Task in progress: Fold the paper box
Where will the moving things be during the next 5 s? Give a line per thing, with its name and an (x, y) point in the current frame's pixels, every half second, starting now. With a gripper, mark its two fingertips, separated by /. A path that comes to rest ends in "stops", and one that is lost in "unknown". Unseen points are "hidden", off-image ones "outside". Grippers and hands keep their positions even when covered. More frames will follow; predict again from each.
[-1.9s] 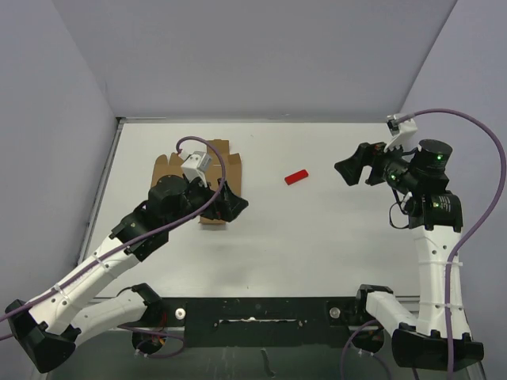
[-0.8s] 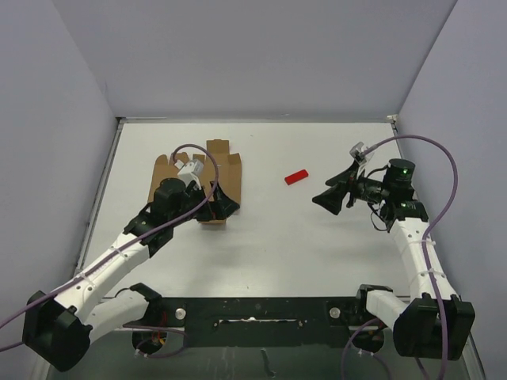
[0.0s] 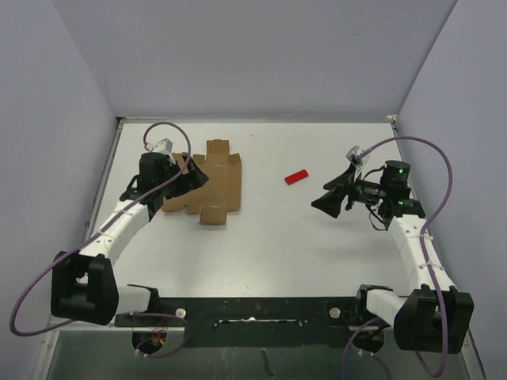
brown cardboard box blank: (201, 183) (201, 183) (201, 183) (202, 183) (208, 180) (225, 178) (256, 182) (272, 191) (282, 196) (286, 199) (289, 198)
robot's left gripper: (185, 187)/(207, 178) (167, 217)/(178, 200) (168, 212)/(174, 197) (170, 209)/(172, 204) (174, 200)/(174, 199) (194, 181)/(195, 180) (227, 180)/(228, 181) (240, 187)/(240, 187) (248, 189)/(249, 190) (252, 191)/(252, 192) (250, 186)/(252, 188)
robot's right gripper: (312, 202)/(324, 186) (311, 203)/(323, 186) (311, 202)/(323, 186) (311, 202)/(323, 186) (311, 202)/(323, 186) (310, 203)/(321, 185) (310, 201)/(320, 183) (310, 196)/(322, 179) (312, 191)/(326, 176) (310, 189)/(318, 179) (316, 182)/(317, 181)

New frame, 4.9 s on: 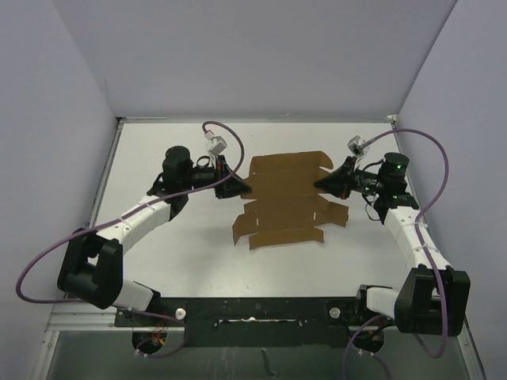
brown cardboard box blank: (288, 199) (298, 187) (304, 183) (303, 188) (302, 192) (300, 194) (296, 197) (294, 201) stops
robot's left gripper: (251, 187)/(252, 189) (224, 211)/(236, 215) (228, 222)/(241, 222) (243, 209)/(255, 211) (226, 190)/(241, 194) (251, 161)/(264, 171) (268, 168)/(270, 171) (270, 175)/(270, 176) stops
robot's right gripper: (316, 182)/(316, 181) (321, 180)/(322, 180) (330, 178)/(331, 177) (331, 180)/(332, 180) (330, 182)/(331, 182) (327, 185)/(328, 184) (324, 187)/(324, 186) (321, 189)/(325, 182) (323, 194)/(335, 175) (319, 194)/(331, 177) (321, 188)/(326, 181)

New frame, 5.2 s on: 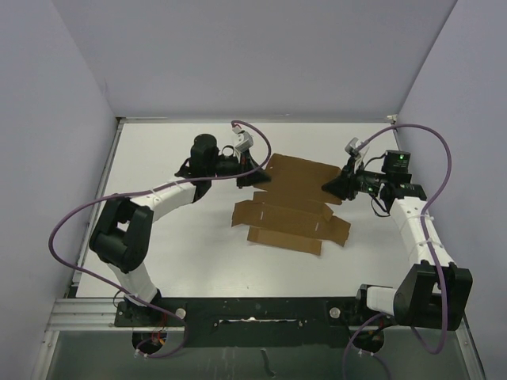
brown cardboard box blank: (293, 204) (298, 189) (294, 188) (293, 191) (293, 194) (286, 201) (280, 208) (281, 208) (282, 208) stops
robot's left gripper: (270, 177)/(271, 178) (256, 165)/(263, 175) (222, 205)/(234, 208) (228, 213)/(238, 212) (232, 211)/(243, 209) (233, 232)/(242, 226) (235, 242)/(244, 233) (240, 235)/(246, 229) (245, 227)/(250, 223) (252, 219)/(256, 216) (257, 217)/(262, 215)
robot's right gripper: (322, 187)/(324, 184) (327, 184)/(327, 183) (325, 185)/(326, 184) (325, 185)/(325, 184) (325, 186)/(325, 185) (317, 197)/(318, 197) (310, 198)/(311, 198) (309, 199)/(310, 199) (307, 200)/(308, 201) stops

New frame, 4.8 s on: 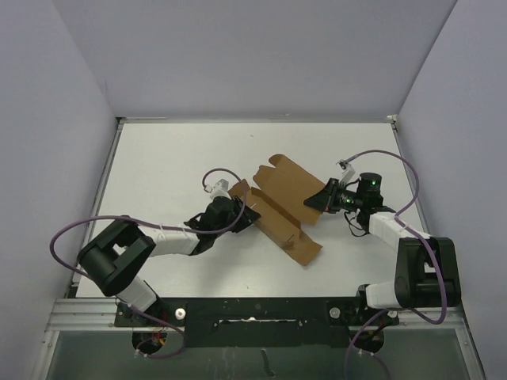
brown cardboard box blank: (283, 206) (285, 204) (285, 203) (283, 200) (283, 193) (283, 193) (281, 198) (280, 199) (283, 195) (286, 191) (285, 190)
robot's left gripper: (255, 217)/(259, 215) (257, 217)/(262, 215) (260, 212)/(263, 210) (242, 223)/(251, 218) (211, 210)/(226, 205) (217, 190)/(225, 191) (209, 176)/(215, 177) (223, 175)/(228, 180) (207, 212)/(218, 210) (214, 222)/(225, 219) (225, 223)/(237, 221)
robot's right gripper: (305, 202)/(305, 202) (305, 202)/(305, 202) (305, 202)/(305, 202) (305, 199)/(306, 199) (313, 188)/(314, 188) (314, 193)/(314, 192) (315, 194)/(315, 192) (315, 198)/(315, 197) (315, 194)/(316, 193) (319, 190)/(319, 189) (319, 189)/(319, 188)

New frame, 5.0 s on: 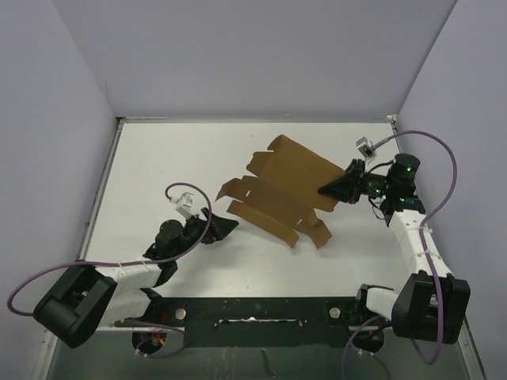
brown cardboard box blank: (285, 190) (286, 190) (287, 187) (287, 187) (288, 189) (290, 189) (290, 192) (289, 194) (289, 196) stops
robot's left gripper: (226, 224)/(237, 221) (240, 218)/(249, 217) (249, 213)/(257, 211) (252, 210)/(256, 209) (248, 215)/(253, 214) (225, 208)/(237, 208) (225, 211)/(237, 213) (233, 201)/(242, 204) (241, 203)/(242, 203) (248, 215)/(249, 216) (227, 206)/(239, 210)

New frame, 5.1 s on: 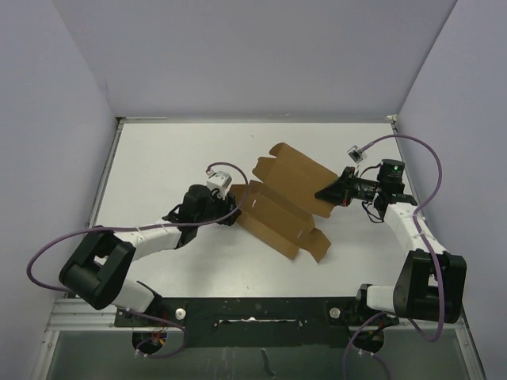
robot's left gripper: (229, 207)/(240, 211) (240, 212)/(242, 213) (251, 221)/(252, 222) (263, 223)/(264, 224) (260, 224)/(266, 228) (234, 208)/(242, 211) (241, 195)/(246, 196) (246, 190)/(248, 191) (257, 199)/(259, 199) (265, 200)/(267, 201) (246, 212)/(252, 214)

